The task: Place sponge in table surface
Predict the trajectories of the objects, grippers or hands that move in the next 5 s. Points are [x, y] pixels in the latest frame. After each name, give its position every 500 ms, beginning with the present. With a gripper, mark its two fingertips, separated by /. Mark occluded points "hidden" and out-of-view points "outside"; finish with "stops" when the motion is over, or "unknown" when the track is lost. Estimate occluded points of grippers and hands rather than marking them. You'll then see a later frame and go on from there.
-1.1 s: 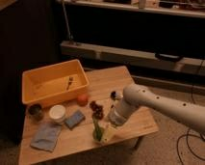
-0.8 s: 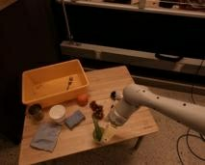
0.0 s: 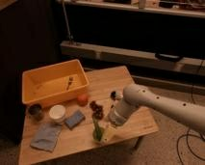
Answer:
robot's right gripper: [101, 140]/[103, 121] [101, 140]/[103, 121] [102, 141]/[103, 121] [93, 131]/[93, 110] [76, 121]/[73, 99] [73, 121]/[65, 100] [73, 124]/[64, 103] [75, 126]/[66, 106] [76, 126]/[67, 108] [75, 127]/[66, 110] [74, 128]/[67, 116]

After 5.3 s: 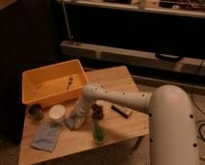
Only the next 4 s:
blue sponge: [75, 121] [77, 111] [81, 97] [77, 100] [73, 104] [69, 114] [68, 131] [69, 136] [69, 136]
robot's right gripper: [72, 124]/[69, 119] [73, 112]/[72, 111] [76, 96]/[76, 95] [79, 83]/[78, 81] [72, 90]/[71, 89] [65, 113]/[64, 112] [63, 130]/[63, 129] [66, 140]/[60, 130] [72, 143]/[60, 125]

